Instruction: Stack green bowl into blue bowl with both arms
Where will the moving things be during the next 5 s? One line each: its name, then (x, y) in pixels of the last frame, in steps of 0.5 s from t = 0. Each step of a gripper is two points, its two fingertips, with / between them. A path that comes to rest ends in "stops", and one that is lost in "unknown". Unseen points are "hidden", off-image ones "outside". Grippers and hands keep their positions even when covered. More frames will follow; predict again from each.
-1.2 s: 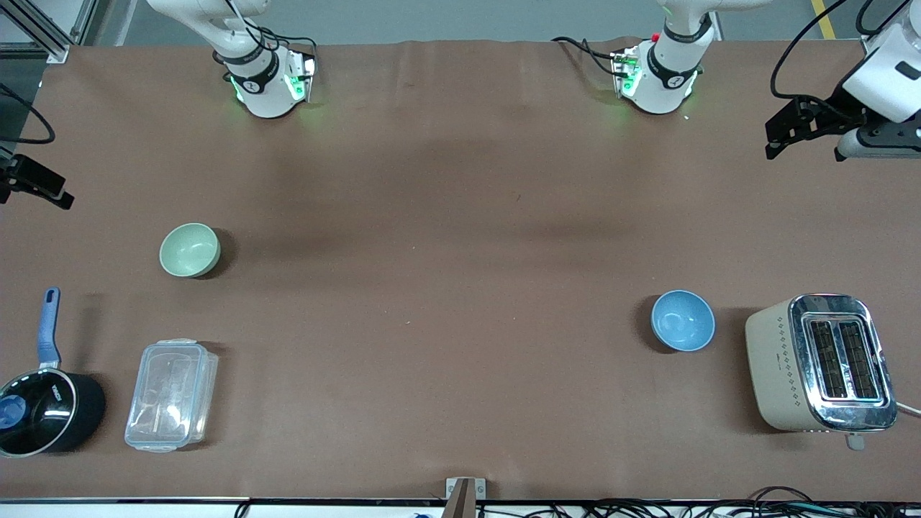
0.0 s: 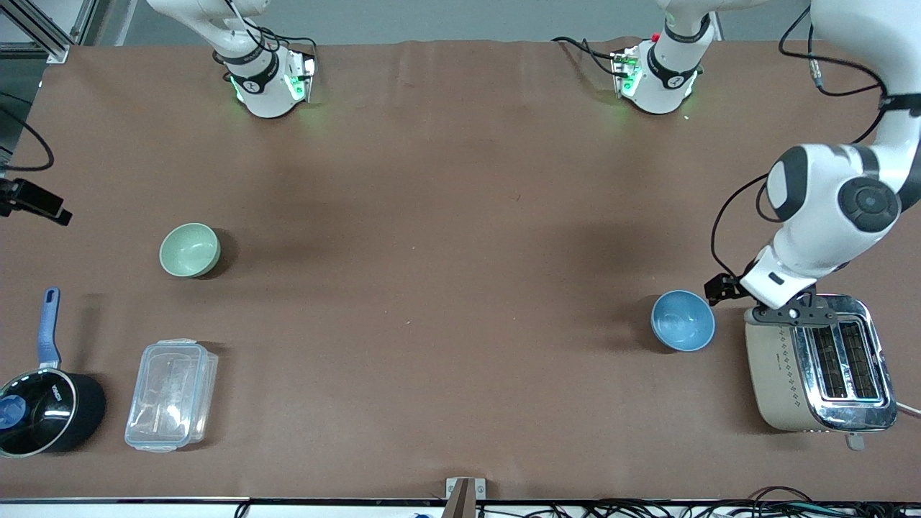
green bowl: (190, 250) (190, 250) (190, 250) (190, 250) (193, 255) (189, 258) (197, 261) (273, 267) (352, 262) (408, 259) (420, 256)
blue bowl: (682, 321) (682, 321) (674, 323) (614, 320) (506, 288) (449, 266) (430, 260) stops
robot's left gripper: (712, 303)/(759, 304) (693, 319)/(728, 319) (700, 325)/(704, 325) (642, 326)/(644, 326) (524, 286)/(526, 285) (455, 256)/(457, 256) (445, 270)/(467, 265) (546, 305)/(591, 292) (700, 292)/(757, 282) (751, 231)/(812, 228) (754, 190)/(815, 188)
robot's right gripper: (13, 212)/(68, 220) (62, 248)/(106, 257) (123, 256)/(155, 260) (155, 262)/(180, 260) (172, 262)/(182, 261) (172, 259)/(173, 259) (174, 264)/(175, 263) (259, 271)/(260, 271) (350, 264)/(351, 264) (384, 262)/(385, 262) (399, 257)/(400, 257)

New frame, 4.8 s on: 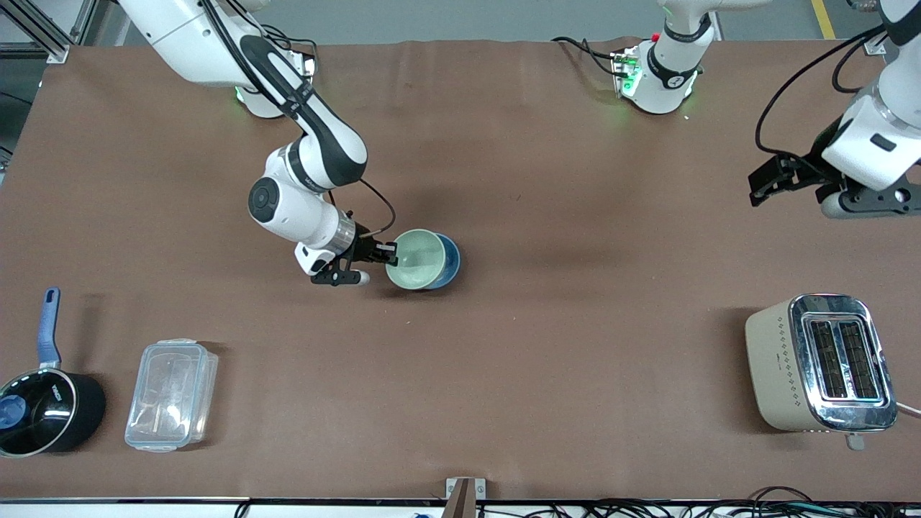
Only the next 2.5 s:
robot's right gripper: (394, 262)/(395, 262) (403, 254)/(404, 254) (395, 258)/(410, 257) (366, 255)/(399, 253) (202, 259)/(246, 261) (86, 246)/(137, 252)

